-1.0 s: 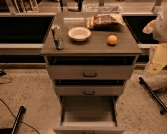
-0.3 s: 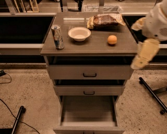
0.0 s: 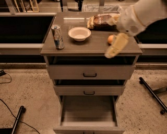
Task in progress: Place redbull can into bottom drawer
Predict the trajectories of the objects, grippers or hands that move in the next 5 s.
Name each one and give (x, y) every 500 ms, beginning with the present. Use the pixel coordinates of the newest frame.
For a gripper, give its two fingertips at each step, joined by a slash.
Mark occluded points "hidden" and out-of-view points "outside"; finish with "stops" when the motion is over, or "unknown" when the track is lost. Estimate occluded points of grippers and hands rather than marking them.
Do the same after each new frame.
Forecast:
redbull can: (58, 37) (58, 37) (58, 37) (58, 37) (58, 37) (57, 37) (55, 37) (54, 35) (57, 29) (78, 38) (97, 61)
robot gripper: (106, 56)/(108, 22) (83, 50)/(85, 17) (82, 50)/(84, 18) (70, 47)/(73, 16) (61, 45)/(68, 19) (54, 43)/(62, 22) (46, 39)/(53, 27) (46, 36)/(52, 24) (52, 33)/(55, 18) (70, 41)/(72, 27) (90, 63)/(93, 52)

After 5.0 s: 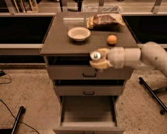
redbull can: (97, 61) (104, 78) (105, 83) (107, 89) (108, 95) (108, 98) (107, 101) (106, 104) (105, 106) (104, 108) (104, 108)
robot gripper: (90, 63)/(93, 52) (98, 79)/(101, 69) (99, 84)/(102, 74) (101, 90)/(103, 81) (103, 96)/(105, 88) (103, 100)/(104, 92) (102, 103)/(103, 96) (101, 106)/(103, 99) (101, 107)/(102, 101) (100, 110)/(101, 104) (100, 110)/(101, 104)

